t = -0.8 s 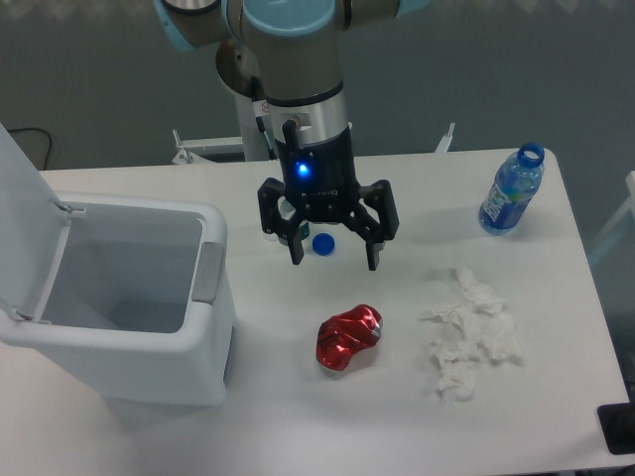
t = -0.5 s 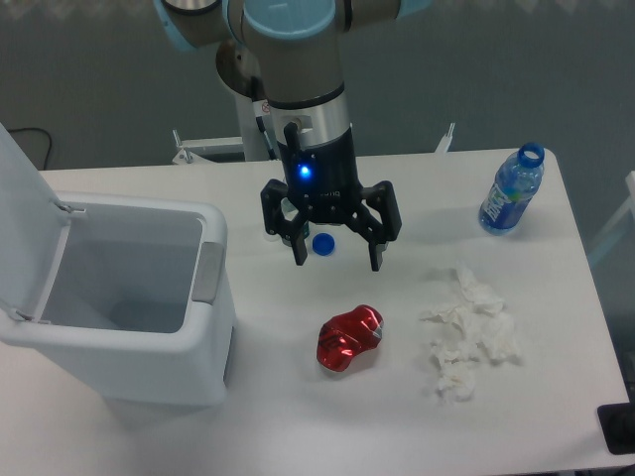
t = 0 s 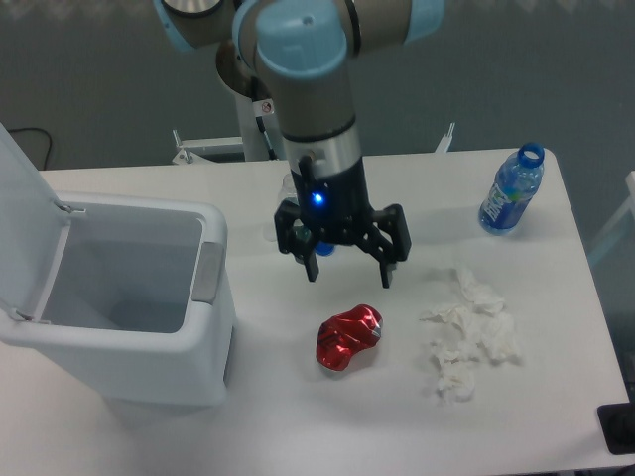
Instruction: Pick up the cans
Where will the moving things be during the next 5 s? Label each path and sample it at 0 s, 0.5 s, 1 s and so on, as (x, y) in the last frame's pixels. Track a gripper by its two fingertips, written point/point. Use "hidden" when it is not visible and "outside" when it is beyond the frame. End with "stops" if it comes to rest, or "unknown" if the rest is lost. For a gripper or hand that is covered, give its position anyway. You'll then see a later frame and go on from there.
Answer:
gripper: (382, 283)/(315, 278) (397, 305)/(333, 298) (389, 317)/(330, 302) (390, 312)/(342, 286) (394, 309)/(348, 282) (393, 315)/(350, 287) (395, 329)/(352, 299) (392, 330)/(350, 300) (387, 331)/(346, 301) stops

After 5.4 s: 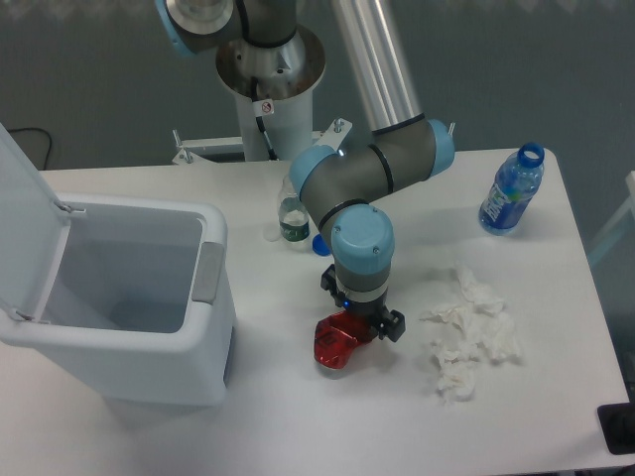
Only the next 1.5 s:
crushed red can: (345, 336) (344, 335) (347, 336) (366, 344)
gripper: (382, 333)/(342, 303) (378, 332)/(348, 309) (378, 332)/(350, 310) (406, 338)/(373, 317)

